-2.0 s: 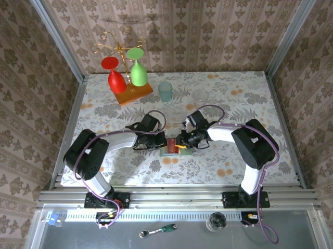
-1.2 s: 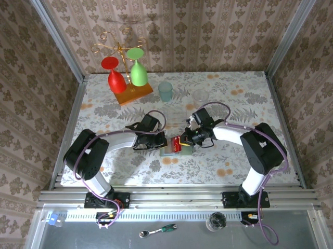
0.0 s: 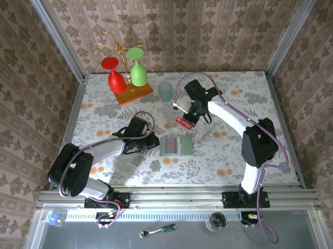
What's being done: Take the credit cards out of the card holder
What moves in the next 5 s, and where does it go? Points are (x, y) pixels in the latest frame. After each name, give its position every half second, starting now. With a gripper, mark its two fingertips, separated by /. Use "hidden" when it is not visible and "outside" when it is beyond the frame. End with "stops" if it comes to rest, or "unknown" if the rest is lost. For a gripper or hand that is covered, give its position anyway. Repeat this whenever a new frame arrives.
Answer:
red credit card: (184, 123) (179, 117) (178, 118) (178, 122) stops
robot's left gripper: (158, 143)/(159, 143) (154, 145)/(156, 144) (153, 146)/(154, 145) (152, 147)/(154, 146) (153, 148)/(154, 147) (153, 147)/(154, 147) (157, 148)/(157, 147) (159, 146)/(159, 146) stops
robot's right gripper: (186, 121)/(186, 121) (179, 112)/(179, 111) (179, 115)/(179, 115) (179, 121)/(179, 120) (177, 121)/(178, 119) (179, 113)/(179, 112) (176, 120)/(177, 118) (173, 132)/(175, 132) (170, 137)/(173, 137) (167, 140)/(172, 142) (167, 143)/(172, 144)

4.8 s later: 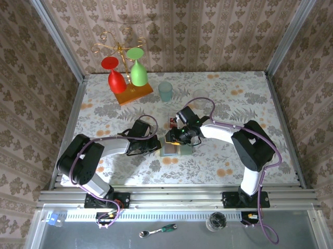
robot's left gripper: (161, 147)/(161, 147) (161, 148)/(161, 147) (161, 148)/(161, 147) (161, 147)/(161, 147) (160, 144)/(161, 144) (166, 143)/(169, 142) (170, 144)/(171, 143) (173, 141)/(174, 140) (182, 141)/(186, 139) (178, 139)/(183, 137) (162, 144)/(166, 142)
robot's right gripper: (167, 141)/(172, 142) (167, 144)/(172, 145) (169, 145)/(175, 146) (171, 145)/(177, 146) (173, 144)/(178, 146) (174, 144)/(178, 146) (174, 144)/(178, 146) (178, 136)/(181, 138) (186, 133)/(190, 135) (186, 135)/(191, 137) (176, 142)/(180, 144)

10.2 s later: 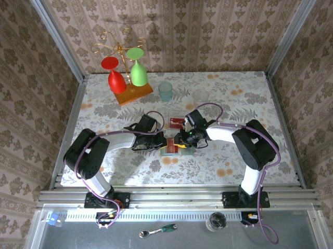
red credit card: (173, 145) (173, 145) (177, 144) (180, 144) (183, 137) (185, 128) (182, 117) (179, 118) (179, 120) (178, 122) (178, 123)
robot's left gripper: (166, 145)/(167, 145) (166, 145)/(167, 145) (166, 145)/(167, 145) (166, 145)/(167, 145) (166, 143)/(167, 143) (162, 142)/(162, 142) (157, 145)/(158, 145) (155, 146)/(155, 146) (154, 146)/(155, 145) (155, 145)/(155, 145) (160, 144)/(160, 144)
robot's right gripper: (174, 143)/(178, 145) (176, 144)/(178, 145) (181, 142)/(182, 143) (184, 142)/(184, 142) (185, 137)/(186, 137) (186, 126)/(186, 126) (183, 115)/(183, 115) (179, 115)/(179, 115) (180, 118)/(180, 117) (181, 119)/(182, 117) (176, 129)/(179, 128)

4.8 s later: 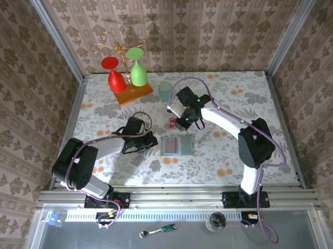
robot's left gripper: (157, 144)/(158, 143) (161, 146)/(162, 146) (162, 147)/(162, 147) (162, 147)/(162, 147) (162, 147)/(162, 147) (162, 147)/(162, 147) (162, 147)/(162, 147) (162, 146)/(162, 145) (165, 144)/(168, 142) (168, 144)/(170, 142) (170, 143)/(172, 142)
robot's right gripper: (178, 126)/(180, 124) (175, 130)/(178, 129) (172, 136)/(176, 136) (168, 141)/(174, 143) (167, 143)/(172, 144) (169, 144)/(174, 145) (172, 143)/(177, 145) (174, 144)/(179, 145) stops

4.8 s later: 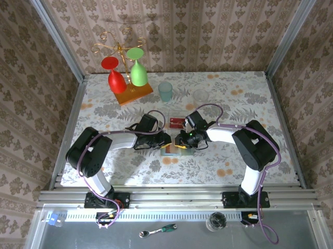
robot's left gripper: (169, 144)/(171, 142) (171, 142)/(172, 142) (173, 140)/(175, 139) (179, 140)/(181, 139) (181, 140)/(184, 138) (184, 136)/(188, 134) (176, 138)/(180, 136) (166, 139)/(170, 138) (165, 143)/(165, 143) stops
robot's right gripper: (175, 144)/(178, 145) (176, 144)/(179, 145) (179, 137)/(183, 138) (184, 136)/(187, 138) (187, 135)/(190, 136) (189, 134)/(194, 136) (186, 136)/(190, 138) (176, 141)/(180, 142) (174, 142)/(178, 144) stops

